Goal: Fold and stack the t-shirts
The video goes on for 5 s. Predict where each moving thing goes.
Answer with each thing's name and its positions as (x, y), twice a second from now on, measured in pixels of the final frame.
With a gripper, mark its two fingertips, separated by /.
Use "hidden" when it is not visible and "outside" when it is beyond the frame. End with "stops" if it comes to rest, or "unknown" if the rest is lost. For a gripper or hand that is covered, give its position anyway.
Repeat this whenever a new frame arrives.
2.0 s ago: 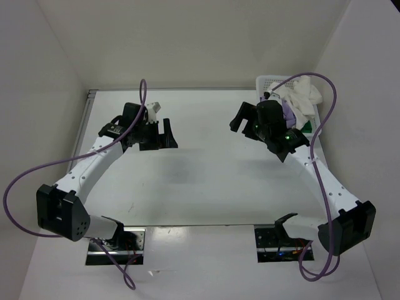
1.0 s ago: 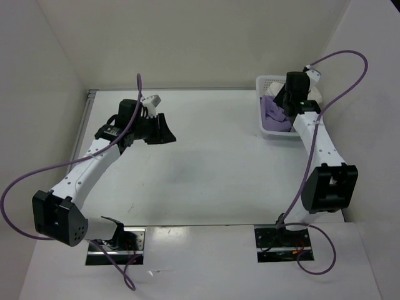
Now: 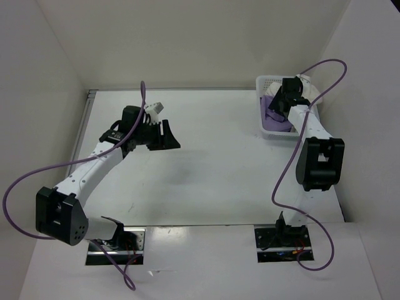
purple t-shirt: (277, 114) (277, 114) (277, 114) (277, 114) (277, 114) (277, 114) (278, 114) (279, 114) (270, 97) (262, 96) (230, 88)
robot's left gripper: (170, 147)/(180, 146) (170, 146)/(180, 144) (170, 142)/(180, 141) (169, 127)/(180, 124) (171, 130)/(177, 128) (172, 135)/(179, 133) (172, 136)/(179, 134) (173, 134)/(180, 132) (173, 121)/(181, 120) (139, 103)/(146, 99) (138, 103)/(145, 99)
robot's right gripper: (274, 108)/(285, 114) (277, 112)/(284, 116) (280, 108)/(280, 108) (301, 49)/(308, 54) (273, 100)/(282, 105) (278, 110)/(289, 116) (277, 115)/(280, 117) (287, 95)/(287, 95) (259, 61)/(259, 61) (265, 18)/(265, 18) outside

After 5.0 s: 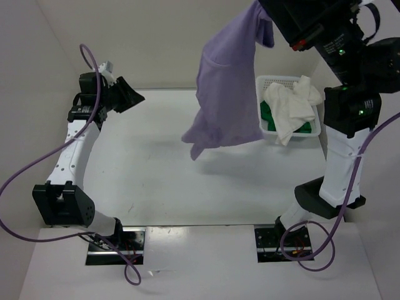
purple t-shirt: (229, 88) (194, 189) (193, 204) (193, 204) (193, 204) (193, 204) (195, 198) (197, 182) (193, 169) stops
robot's left gripper: (137, 101)/(143, 98) (135, 118)/(144, 113) (158, 165)/(171, 162) (166, 178)/(173, 177) (163, 188)/(174, 185) (169, 198)/(183, 195) (176, 201)/(180, 201) (173, 154)/(176, 154) (154, 150)/(158, 149) (150, 188)/(162, 180) (156, 192)/(162, 185)
robot's right gripper: outside (228, 92)/(230, 93) (222, 159)/(232, 160) (186, 187)/(196, 184) (183, 183)/(192, 182) (189, 181)/(190, 181) (204, 165)/(204, 165) (236, 162)/(236, 162) (244, 155)/(244, 155) (248, 155)/(253, 158) (244, 154)/(249, 157)

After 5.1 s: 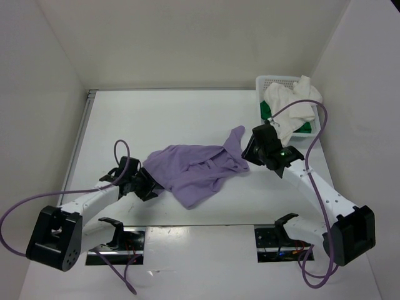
purple t-shirt: (195, 168) (195, 168) (194, 169) (192, 170) (191, 166) (190, 159) (185, 165) stops
robot's left gripper: (157, 194)/(163, 188) (156, 193)/(161, 187) (157, 177)/(157, 177) (149, 149)/(149, 149) (141, 145)/(141, 145) (130, 142)/(130, 142) (131, 140)/(131, 140) (134, 142)/(134, 142) stops
robot's right gripper: (243, 154)/(248, 157) (240, 154)/(245, 156) (227, 161)/(233, 162) (222, 139)/(229, 140) (227, 139)/(228, 139) (243, 122)/(244, 122) (250, 151)/(253, 152) (225, 166)/(233, 166) (223, 163)/(230, 162) (223, 157)/(230, 157) (225, 160)/(231, 160)

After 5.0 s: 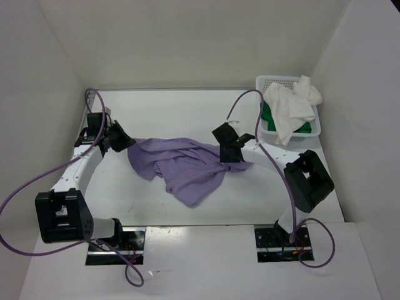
purple t-shirt: (185, 166) (185, 166) (176, 137) (180, 113) (176, 124) (173, 112) (175, 96) (170, 126) (172, 133) (175, 139) (176, 142)
robot's left gripper: (135, 141)/(135, 141) (135, 141)/(135, 141) (117, 98)/(117, 98) (61, 52)/(61, 52) (82, 63)/(82, 63) (87, 63)/(87, 63) (59, 42)/(59, 42) (84, 60)/(84, 60) (107, 95)/(107, 95) (96, 102)/(108, 94) (113, 156)/(115, 154)
robot's right gripper: (225, 159)/(231, 159) (230, 163)/(230, 163) (249, 98)/(249, 98) (308, 47)/(308, 47) (246, 29)/(246, 29) (220, 43)/(220, 43) (297, 15)/(297, 15) (230, 16)/(230, 16) (204, 70)/(204, 70) (203, 58)/(221, 60) (232, 142)/(233, 143)

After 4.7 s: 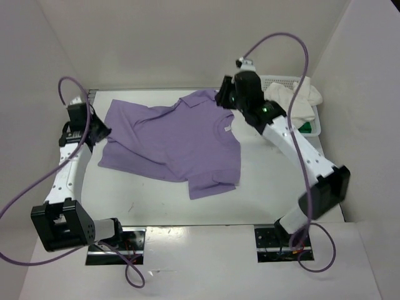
robot's left gripper: (106, 131)/(108, 129) (108, 160)/(112, 156) (102, 169)/(107, 163) (98, 171)/(103, 163) (99, 167)/(102, 161) (99, 165)/(102, 160) (102, 163)/(102, 163) (103, 162)/(103, 162) (104, 163)/(104, 163) (104, 162)/(104, 162) (109, 162)/(109, 162)
robot's right gripper: (216, 96)/(222, 97) (233, 164)/(237, 165) (230, 169)/(246, 178) (236, 173)/(243, 178) (237, 175)/(239, 177) (236, 183)/(240, 186) (236, 184)/(240, 188) (237, 182)/(240, 186) (234, 189)/(236, 191) (233, 185)/(235, 187) (240, 183)/(240, 183)

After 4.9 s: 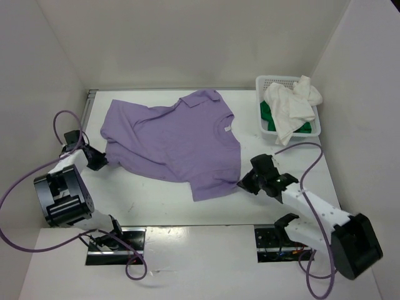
purple t-shirt: (176, 142) (174, 141) (172, 133) (171, 131) stops
robot's left gripper: (107, 162)/(107, 162) (104, 158)/(104, 158) (94, 141)/(94, 141) (97, 137)/(97, 137) (96, 136)/(96, 136) (92, 136)/(100, 126) (95, 151)/(99, 146) (96, 164)/(102, 155) (97, 161)/(102, 152) (99, 158)/(99, 156) (99, 157)/(99, 157)
robot's right gripper: (238, 184)/(238, 184) (242, 174)/(242, 174) (233, 134)/(233, 134) (224, 121)/(224, 121) (226, 110)/(226, 110) (228, 106)/(229, 107) (236, 123)/(236, 123) (238, 141)/(244, 145) (237, 148)/(242, 152) (237, 150)/(242, 155) (238, 148)/(238, 148)

